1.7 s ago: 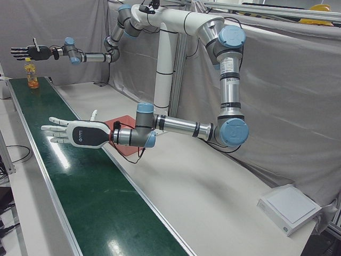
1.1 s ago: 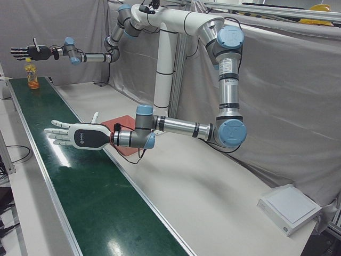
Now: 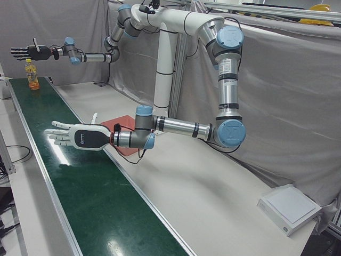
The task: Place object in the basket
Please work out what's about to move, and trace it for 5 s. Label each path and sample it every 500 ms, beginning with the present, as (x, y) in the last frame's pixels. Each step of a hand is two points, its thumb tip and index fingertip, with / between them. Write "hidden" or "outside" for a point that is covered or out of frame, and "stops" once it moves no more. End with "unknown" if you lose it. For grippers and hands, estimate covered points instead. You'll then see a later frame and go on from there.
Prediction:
right robot hand: (96, 113)/(52, 123) (96, 114)/(52, 123) (96, 114)/(53, 123) (96, 114)/(53, 122) (96, 112)/(52, 120) (96, 111)/(52, 118) (95, 110)/(52, 117) (95, 109)/(52, 115) (95, 108)/(52, 115) stops

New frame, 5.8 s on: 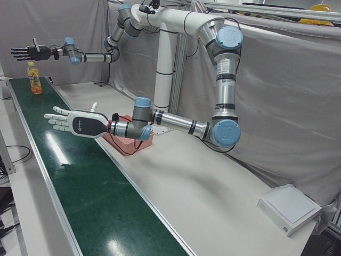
right robot hand: (96, 103)/(53, 108) (96, 105)/(54, 111) (96, 106)/(54, 114) stops

